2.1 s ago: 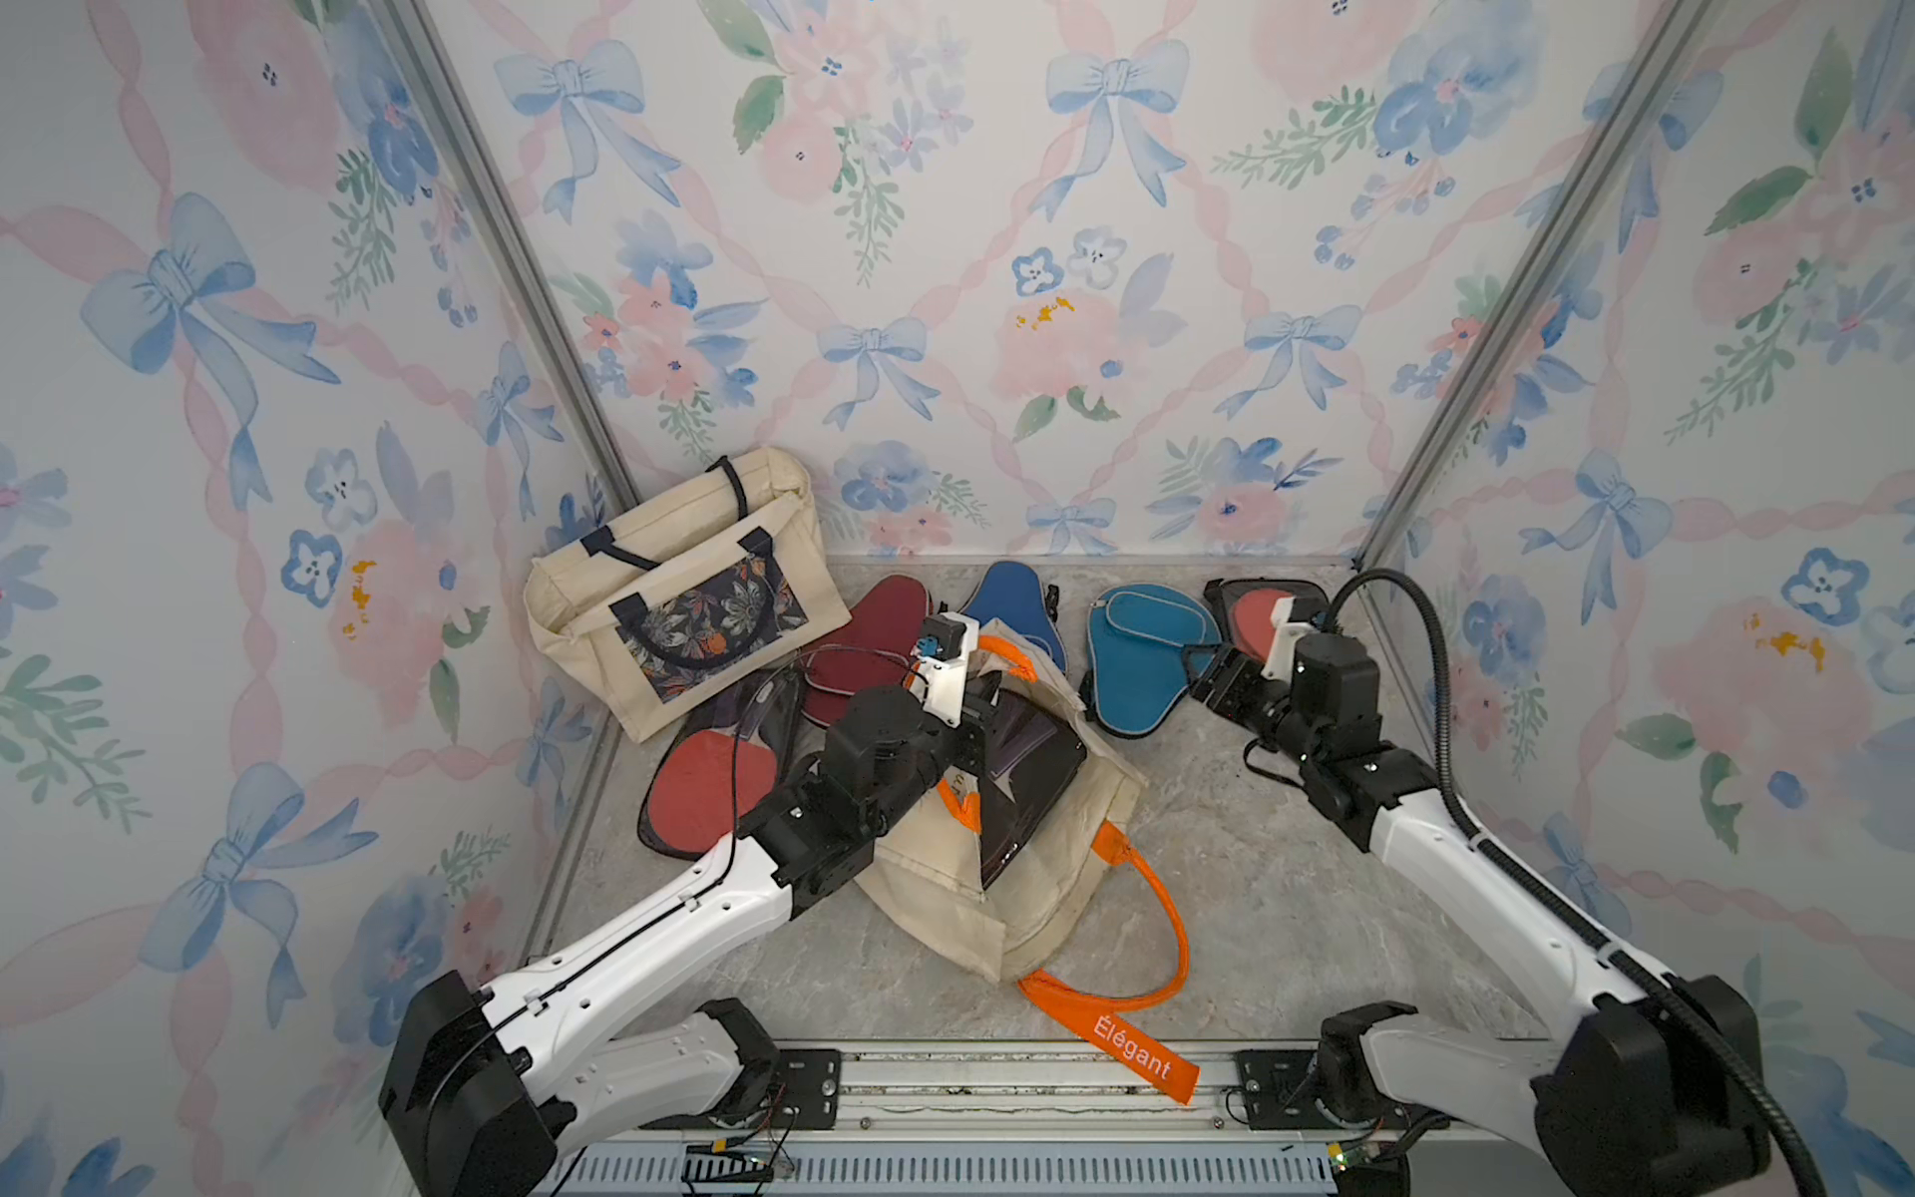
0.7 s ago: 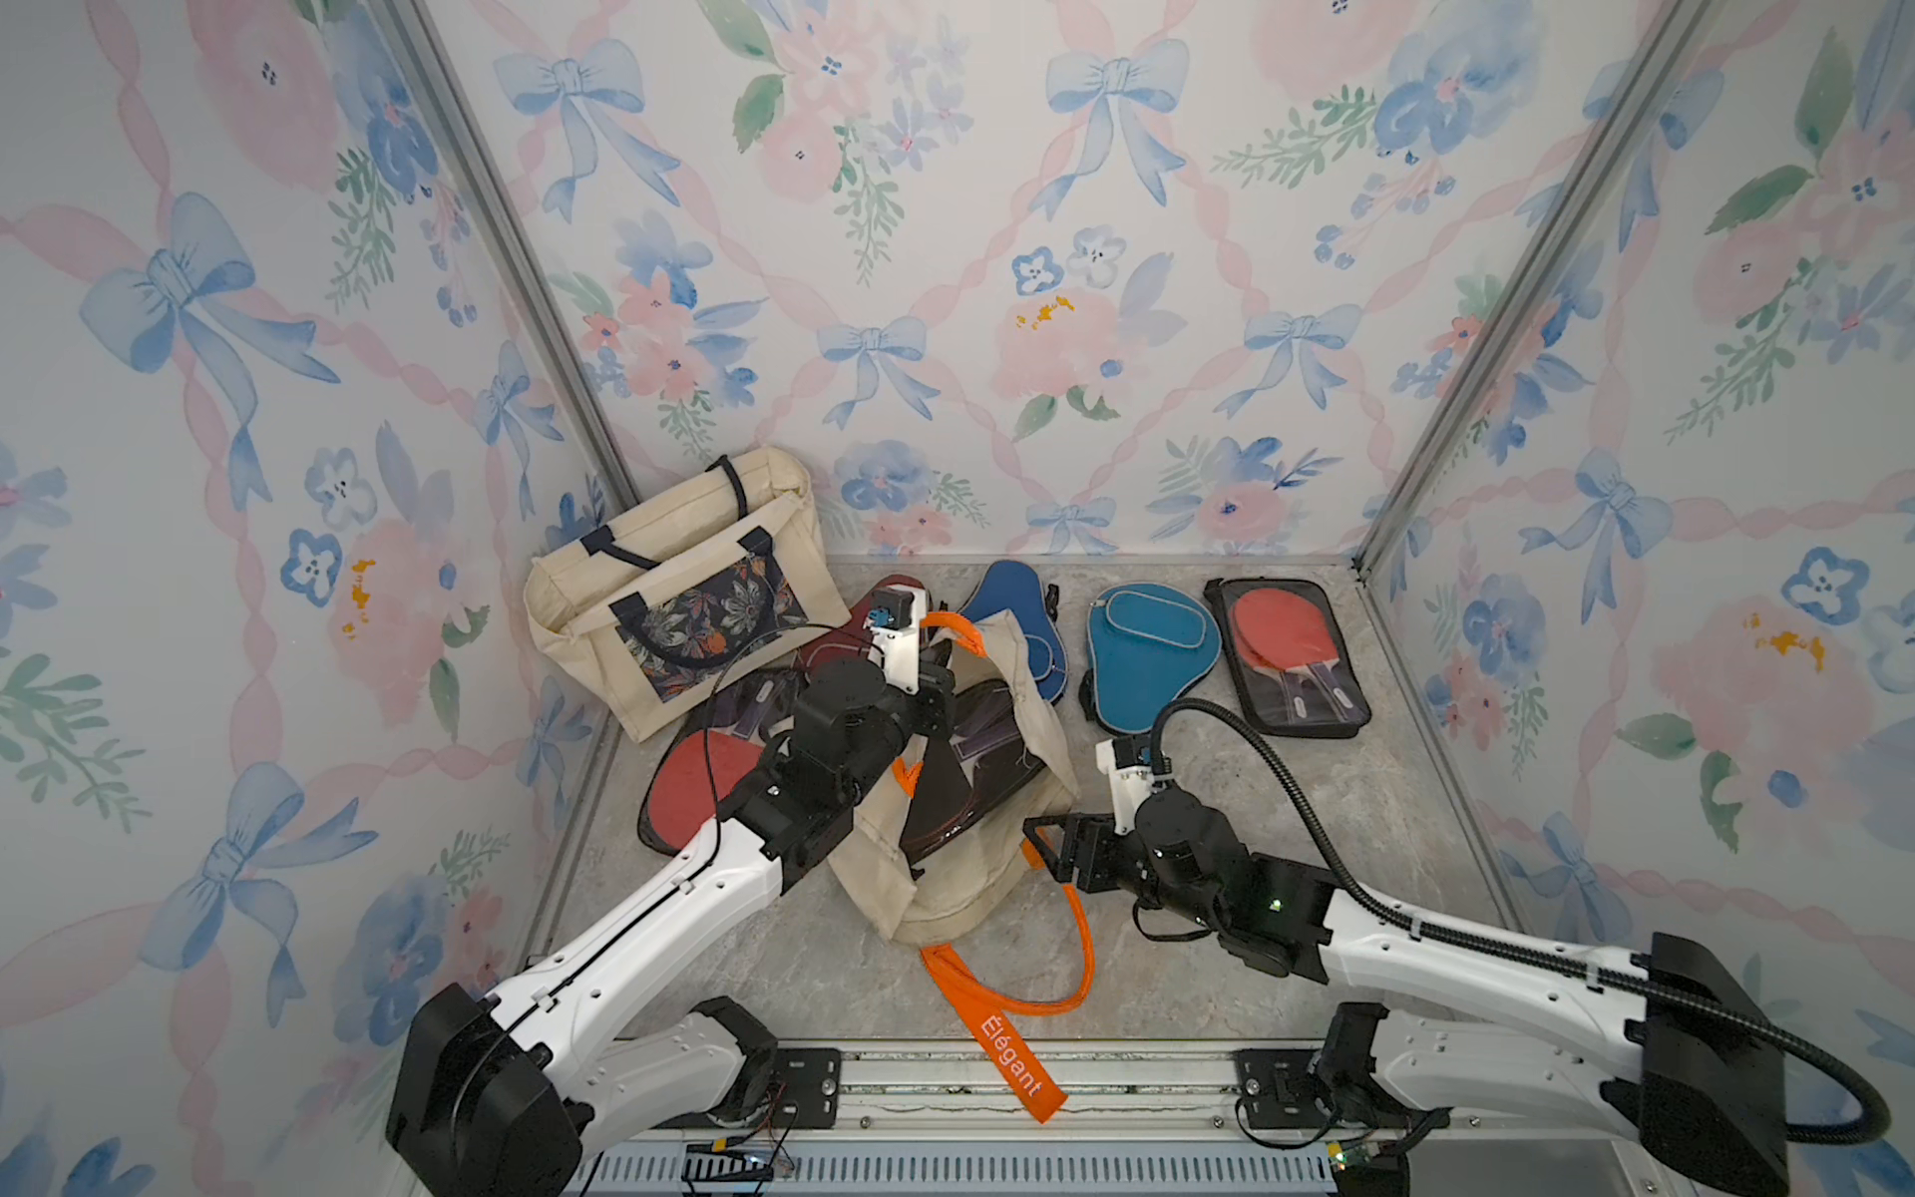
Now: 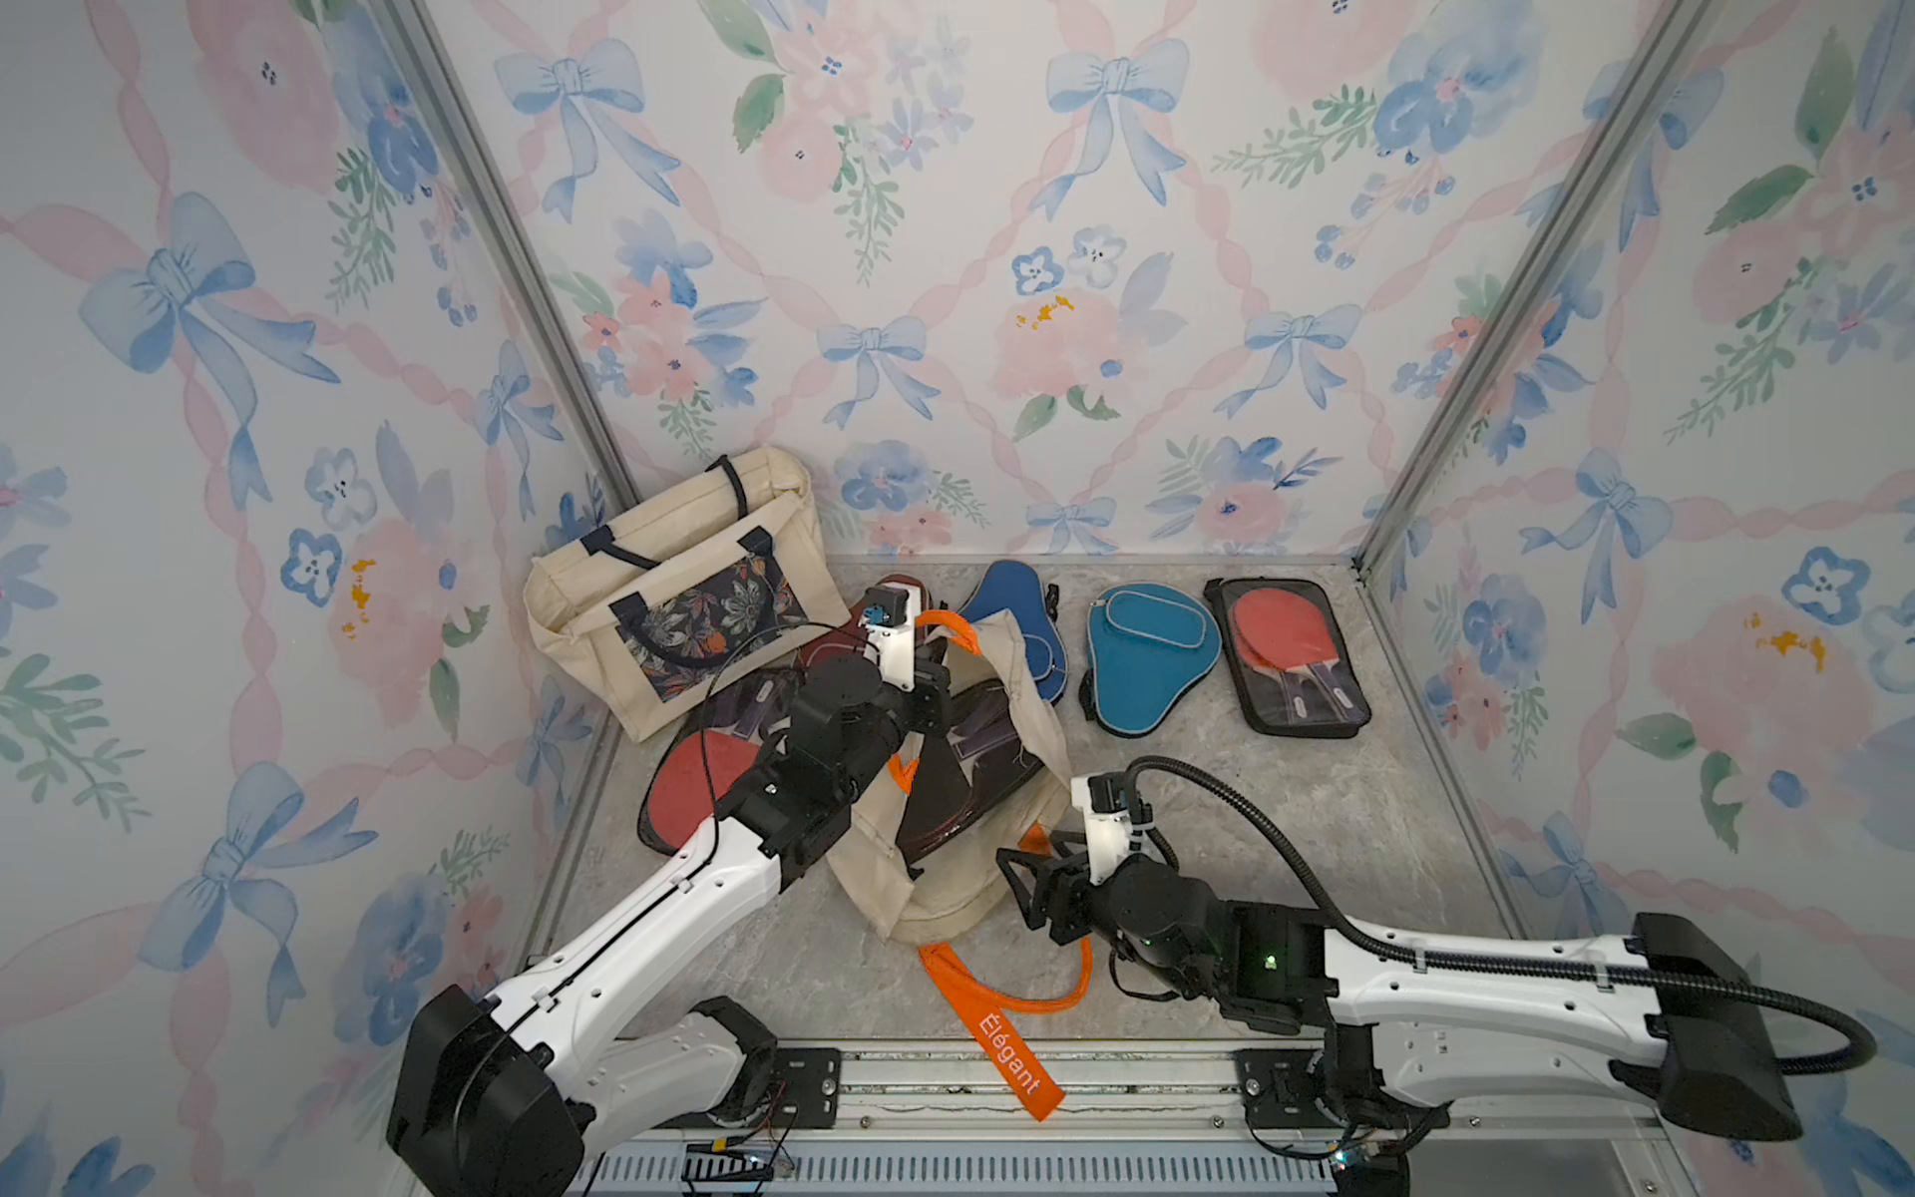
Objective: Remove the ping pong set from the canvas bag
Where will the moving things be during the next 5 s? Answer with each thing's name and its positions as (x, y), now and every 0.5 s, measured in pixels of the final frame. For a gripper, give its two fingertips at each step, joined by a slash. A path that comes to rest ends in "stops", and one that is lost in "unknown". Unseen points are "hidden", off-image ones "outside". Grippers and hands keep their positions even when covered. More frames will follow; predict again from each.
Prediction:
canvas bag with orange handles: (957, 793) (957, 793) (961, 781) (963, 775) (958, 774) (950, 772) (947, 770) (940, 765) (931, 759) (921, 748) (916, 739)
black mesh ping pong set case: (961, 763) (961, 763) (964, 757) (967, 754) (964, 750) (959, 744) (955, 740) (956, 743) (969, 753) (1011, 760) (1135, 757)
robot's left gripper: (940, 641)/(943, 641) (939, 640)/(943, 641) (947, 644)/(950, 644) (964, 652)/(967, 652) (975, 658)/(978, 660) (973, 658)/(976, 659) (976, 662)/(979, 664) (944, 643)/(947, 644) (926, 630)/(929, 631) (898, 617)/(901, 617) (878, 609)/(881, 610)
robot's right gripper: (1000, 856)/(1049, 840) (949, 843)/(991, 842) (965, 794)/(998, 808) (982, 789)/(1020, 799) (960, 769)/(994, 778) (931, 762)/(963, 770) (917, 756)/(945, 766) (926, 762)/(937, 764) (940, 783)/(950, 781) (998, 779)/(1008, 775) (1133, 778)/(1143, 774)

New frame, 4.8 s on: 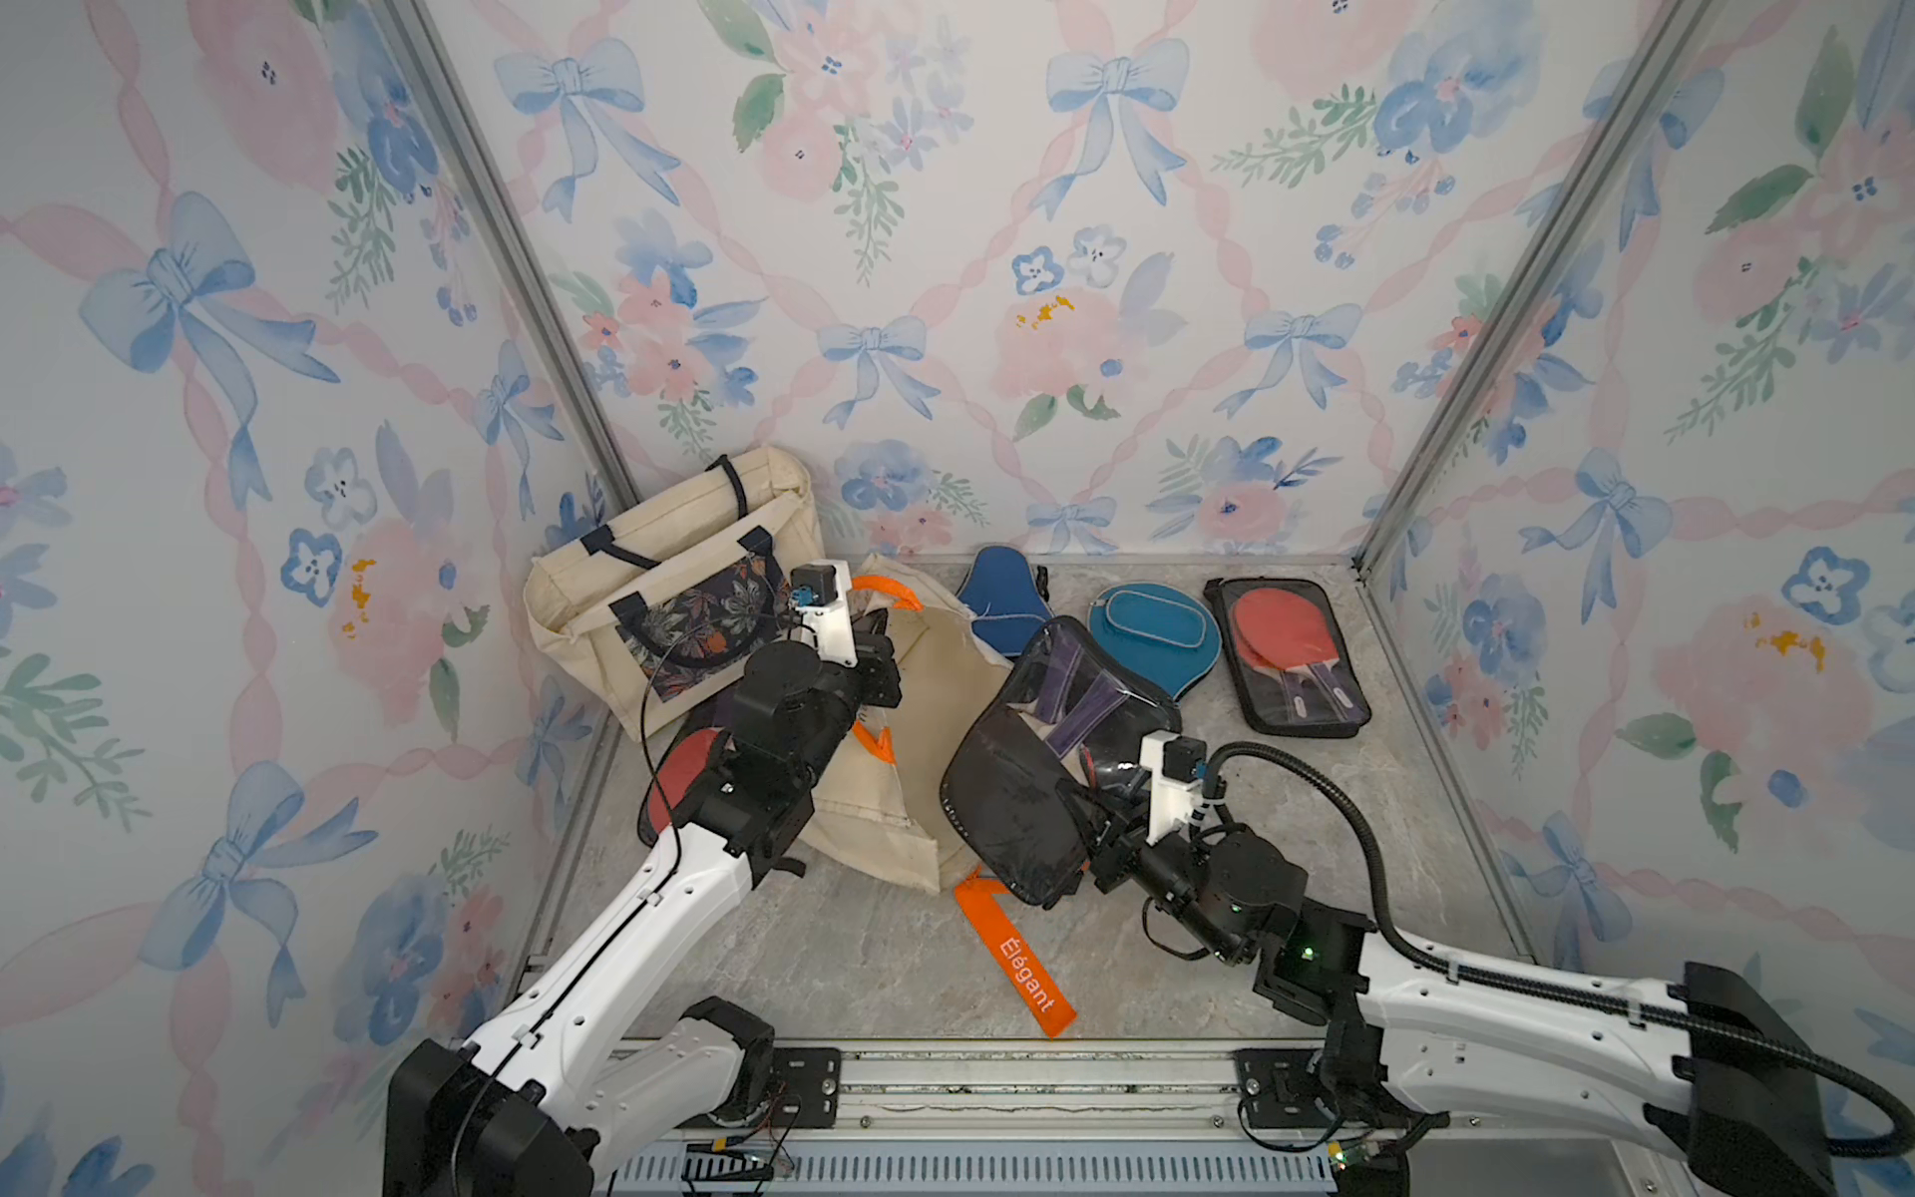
black mesh ping pong set case: (1056, 760) (1254, 751) (1287, 808) (1284, 820) (1278, 838) stops
robot's right gripper: (1063, 783)/(1072, 779) (1249, 773)/(1258, 775) (1284, 823)/(1288, 832) (1285, 829)/(1288, 841) (1287, 829)/(1292, 884) (1318, 822)/(1354, 897) (1229, 762)/(1308, 792) (1053, 784)/(1116, 772) (992, 791)/(1035, 793) (969, 788)/(990, 789) (989, 774)/(989, 774)

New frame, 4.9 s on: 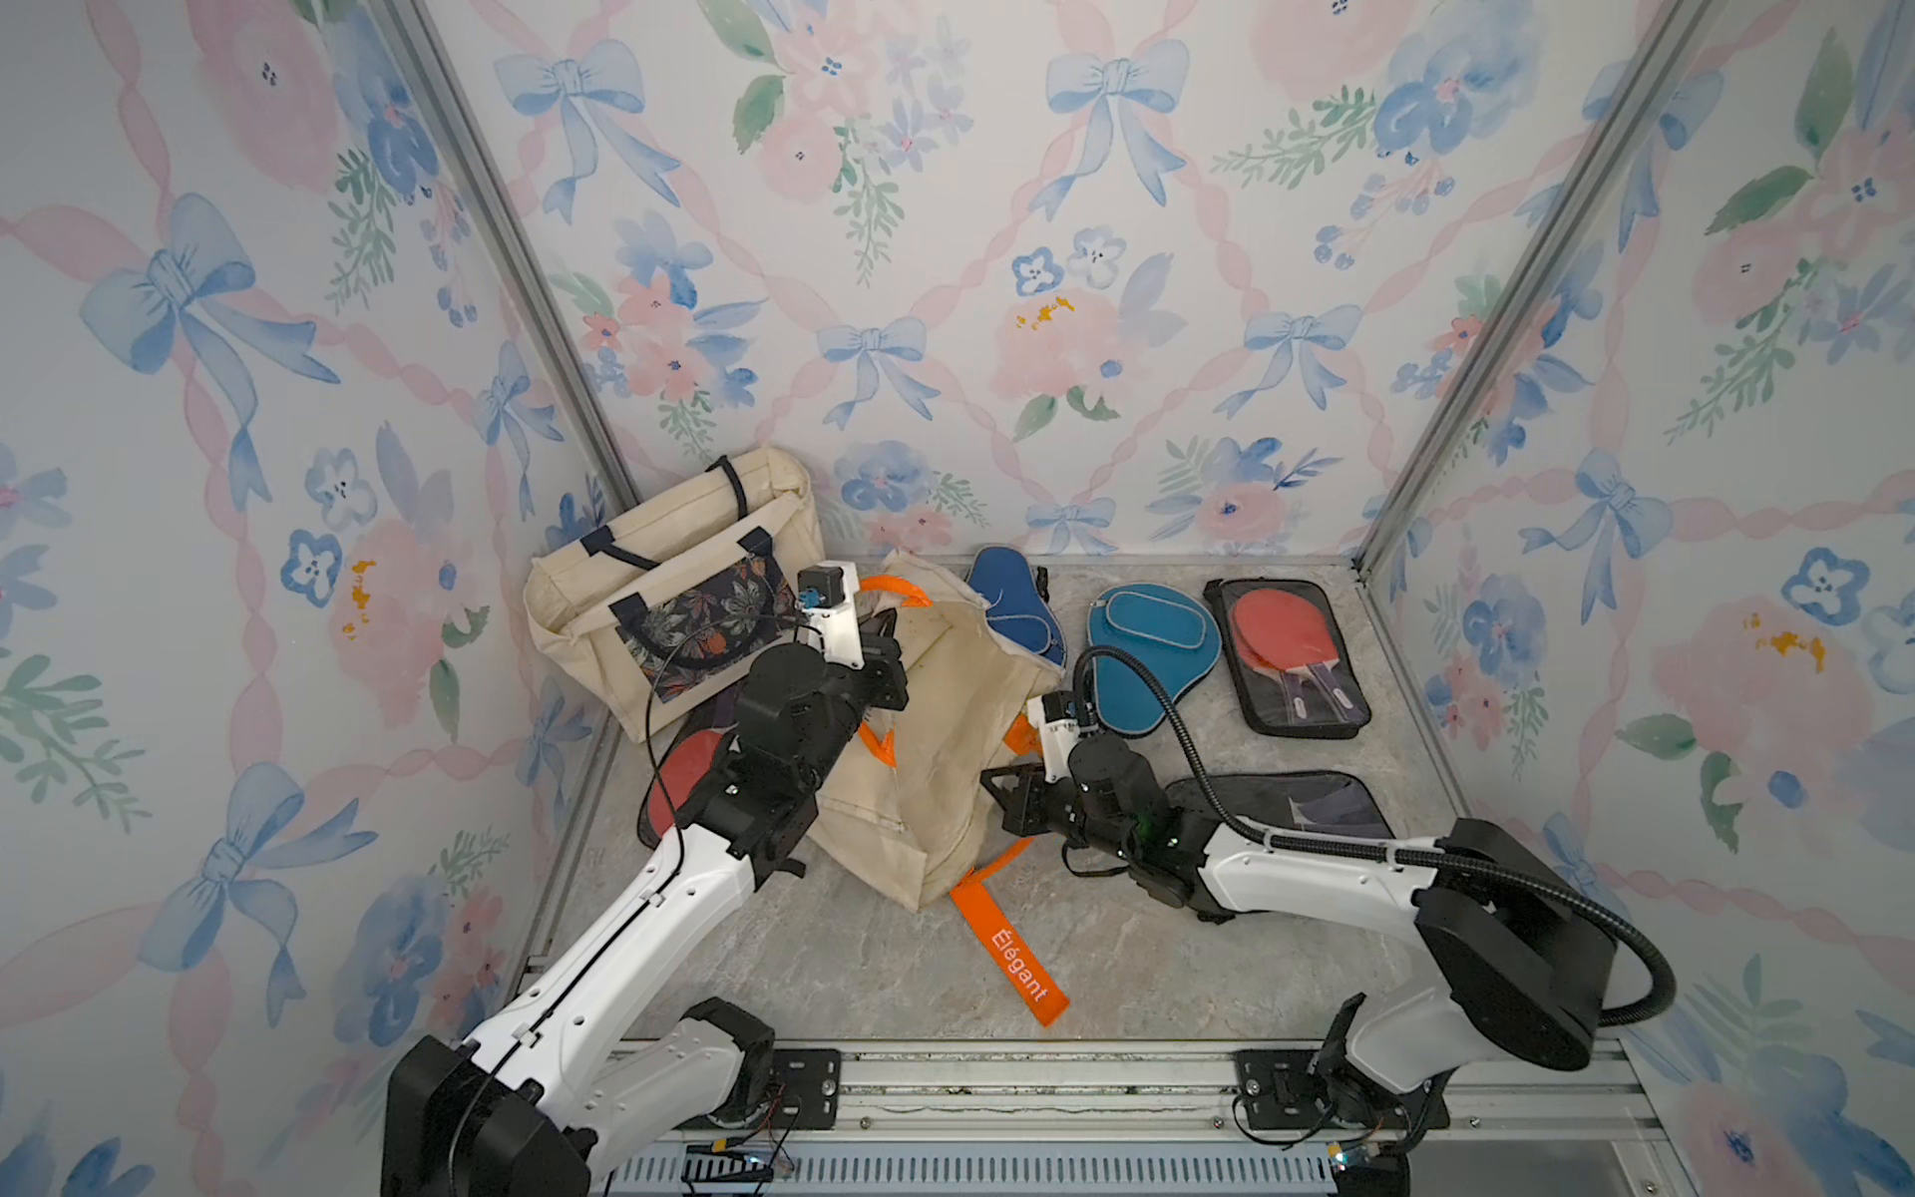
canvas bag with orange handles: (922, 733) (957, 730) (1000, 743) (999, 791) (982, 797) (990, 786) stops
robot's left gripper: (890, 611)/(893, 611) (896, 599)/(899, 600) (939, 637)/(942, 638) (938, 692)/(940, 693) (935, 708)/(938, 709) (904, 672)/(950, 684) (835, 601)/(923, 611) (756, 629)/(845, 622) (746, 682)/(821, 665) (745, 709)/(818, 695) (749, 711)/(823, 703)
robot's right gripper: (983, 777)/(983, 777) (1020, 744)/(1020, 744) (1082, 737)/(1082, 737) (1077, 787)/(1077, 787) (1065, 810)/(1065, 810) (1082, 776)/(1092, 776) (1081, 750)/(1139, 740) (1222, 735)/(1303, 716) (1249, 749)/(1331, 756) (1228, 756)/(1306, 753) (1246, 743)/(1326, 745)

